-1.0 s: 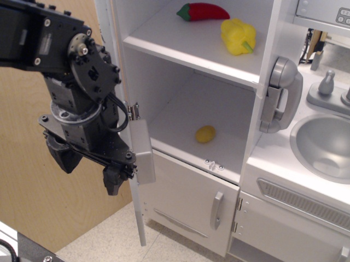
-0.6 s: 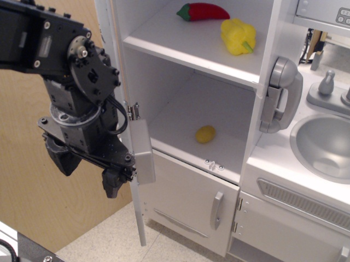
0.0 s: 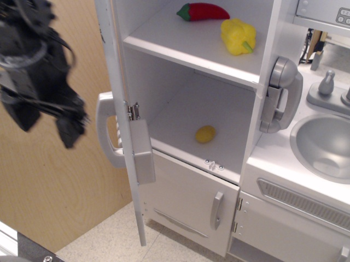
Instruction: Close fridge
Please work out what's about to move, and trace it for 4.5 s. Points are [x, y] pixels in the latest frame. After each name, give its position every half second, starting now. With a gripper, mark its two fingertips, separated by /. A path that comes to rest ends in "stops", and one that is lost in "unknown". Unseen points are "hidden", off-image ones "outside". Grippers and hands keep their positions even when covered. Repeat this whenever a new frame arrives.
white fridge door with dispenser: [121, 109] [121, 109] [130, 108] [153, 103] [174, 96] [181, 92] [186, 87] [189, 84] stops
black robot gripper: [26, 131]/[69, 148] [25, 91]/[67, 102] [57, 84]/[100, 93] [97, 76]/[142, 83] [130, 62]/[176, 67] [144, 43]/[190, 44] [155, 30]/[200, 29] [162, 25]/[206, 22] [167, 18]/[213, 13] [166, 25]/[210, 21]

